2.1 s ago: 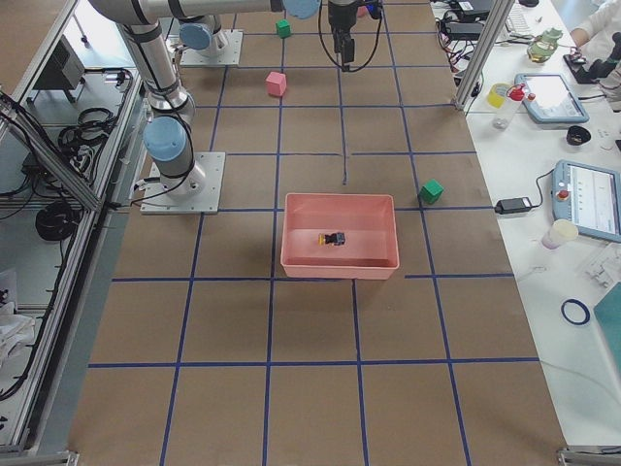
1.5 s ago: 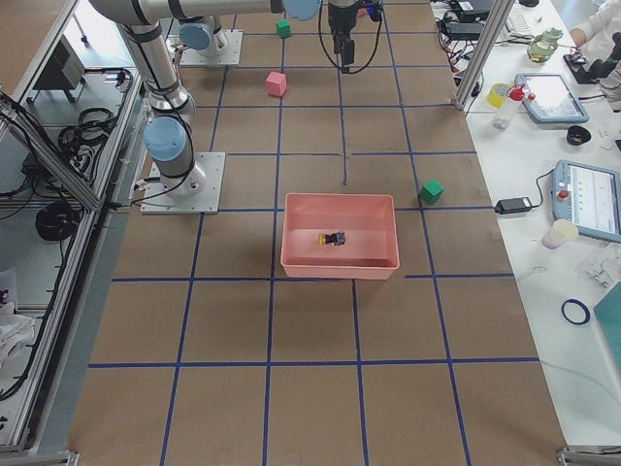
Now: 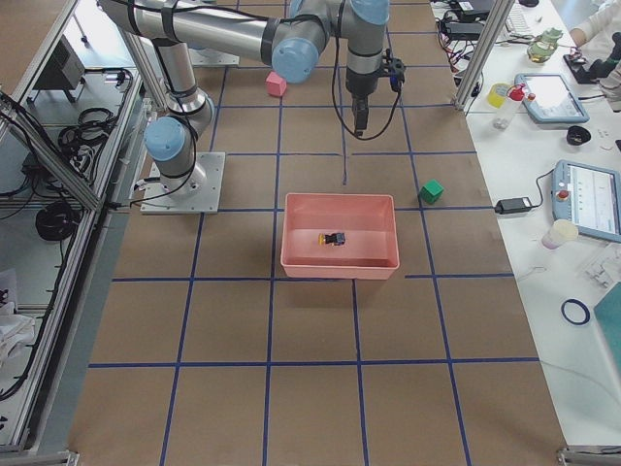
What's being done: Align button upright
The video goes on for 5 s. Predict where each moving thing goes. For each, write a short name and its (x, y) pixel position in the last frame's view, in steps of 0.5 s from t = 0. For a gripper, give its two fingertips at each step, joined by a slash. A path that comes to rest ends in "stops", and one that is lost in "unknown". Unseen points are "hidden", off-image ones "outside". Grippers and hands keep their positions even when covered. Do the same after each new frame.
robot's right gripper: (356, 111)/(359, 134) (362, 148)/(364, 173) (363, 175)/(366, 200) (362, 194)/(364, 219) (356, 206)/(357, 231) (356, 207)/(357, 231) (356, 207)/(358, 232) (355, 209)/(357, 234) (352, 219)/(354, 244) (349, 223)/(352, 247) (347, 227)/(350, 251)

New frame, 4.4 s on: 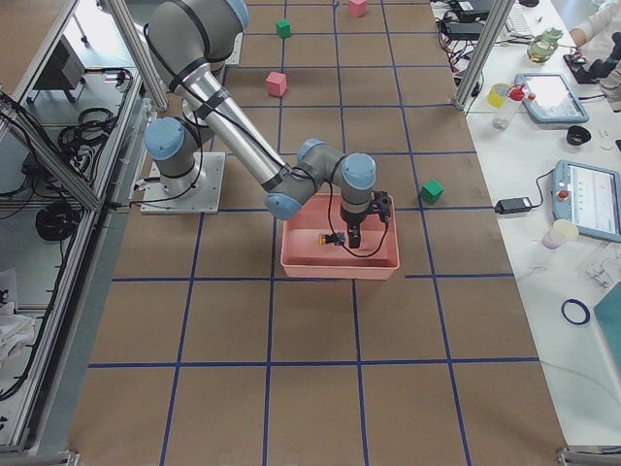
black push button with yellow cap: (332, 239) (332, 239) (332, 239) (332, 239) (332, 239) (332, 239) (332, 239) (332, 238) (335, 235) (339, 229) (344, 220)
robot's right gripper: (350, 222)/(352, 247) (348, 226)/(350, 251) (344, 227)/(346, 252) (342, 226)/(345, 250) (340, 225)/(344, 250) (338, 225)/(341, 249) (338, 225)/(340, 249) (337, 231)/(339, 245) (338, 233)/(340, 243) (342, 230)/(343, 241) (352, 215)/(353, 226)

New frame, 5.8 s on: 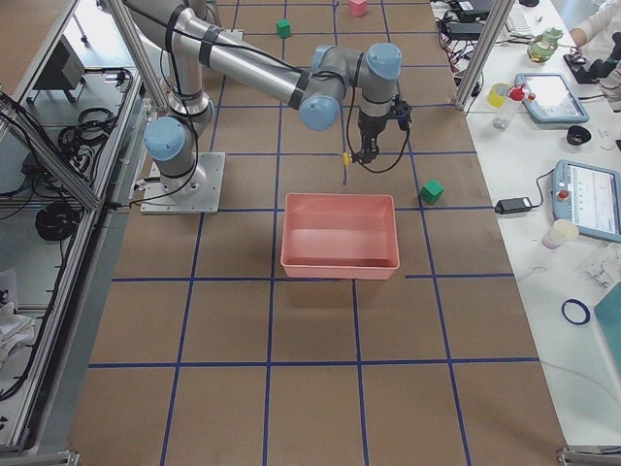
black push button with yellow cap: (357, 157) (355, 114) (350, 105) (344, 99) (339, 95) (338, 97) stops
robot's left gripper: outside outside outside outside outside outside outside outside outside outside outside/(335, 10)
robot's right gripper: (364, 153)/(366, 163) (363, 109)/(364, 118) (355, 89)/(355, 97) (346, 88)/(346, 96) (345, 91)/(345, 98) (342, 94)/(342, 102) (341, 86)/(342, 102) (351, 76)/(352, 93) (346, 69)/(348, 88) (333, 57)/(337, 75) (336, 54)/(340, 72)

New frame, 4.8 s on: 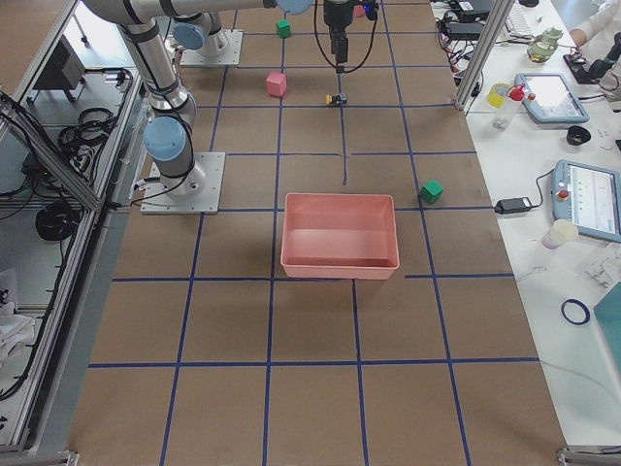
black push button with yellow cap: (336, 100) (336, 100) (336, 100) (336, 100) (336, 100) (336, 100) (336, 99) (343, 89) (351, 77) (351, 79) (348, 86)
robot's left gripper: outside (331, 15)/(335, 27) (330, 41)/(334, 54) (328, 63)/(333, 77) (330, 80)/(336, 94) (329, 90)/(332, 104) (330, 96)/(331, 103) (339, 88)/(340, 94) (346, 74)/(349, 79) (341, 74)/(347, 78) (338, 88)/(346, 90)

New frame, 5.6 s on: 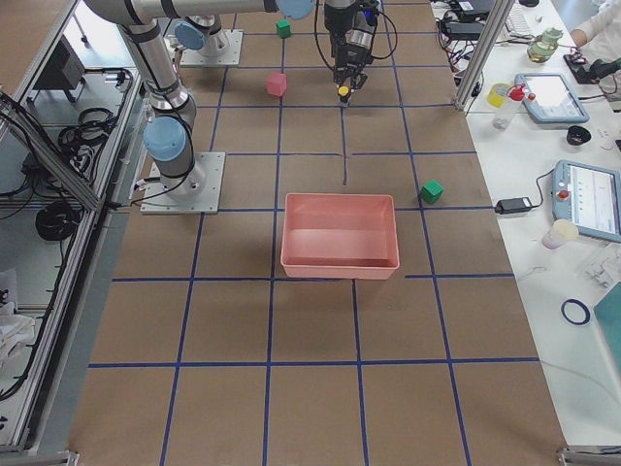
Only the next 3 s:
robot's left gripper: (336, 95)/(344, 98) (337, 82)/(357, 87) (339, 42)/(358, 48) outside outside outside outside

